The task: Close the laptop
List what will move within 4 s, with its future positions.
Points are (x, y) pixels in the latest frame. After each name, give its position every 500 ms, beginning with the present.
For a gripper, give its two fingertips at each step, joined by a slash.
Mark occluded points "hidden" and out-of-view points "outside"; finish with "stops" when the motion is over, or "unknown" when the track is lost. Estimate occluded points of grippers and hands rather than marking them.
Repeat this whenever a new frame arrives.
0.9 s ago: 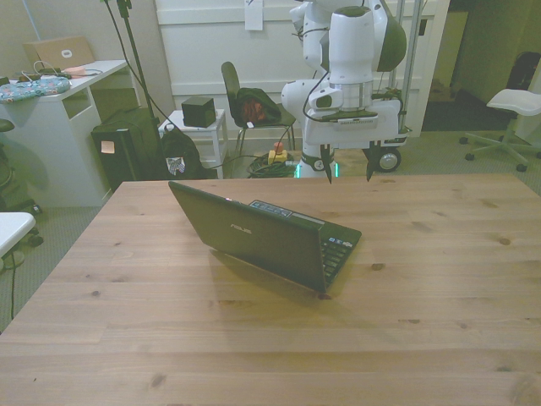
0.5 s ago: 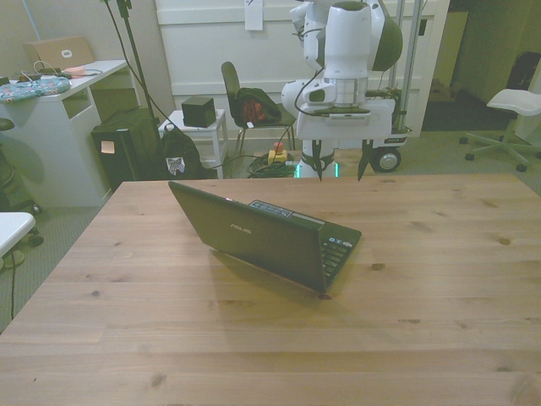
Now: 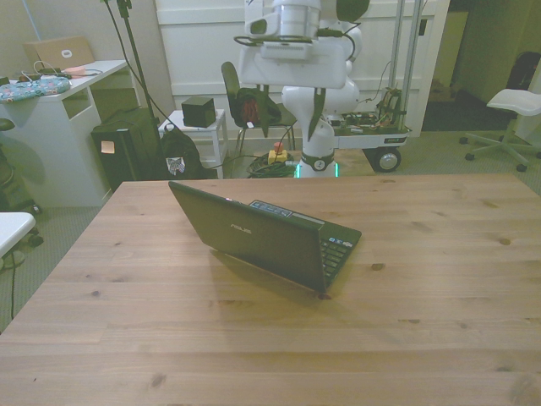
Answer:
black ASUS laptop: (269, 237) (269, 237) (269, 237) (269, 237) (269, 237) (269, 237) (269, 237) (270, 235) (277, 223)
robot gripper: (266, 137)/(308, 141) (183, 131)/(223, 140) (181, 187)/(224, 195) (188, 236)/(232, 242) (213, 243)/(254, 246) (212, 233)/(239, 237) (217, 233)/(228, 234) (231, 226)/(234, 226) (298, 215)/(302, 215)

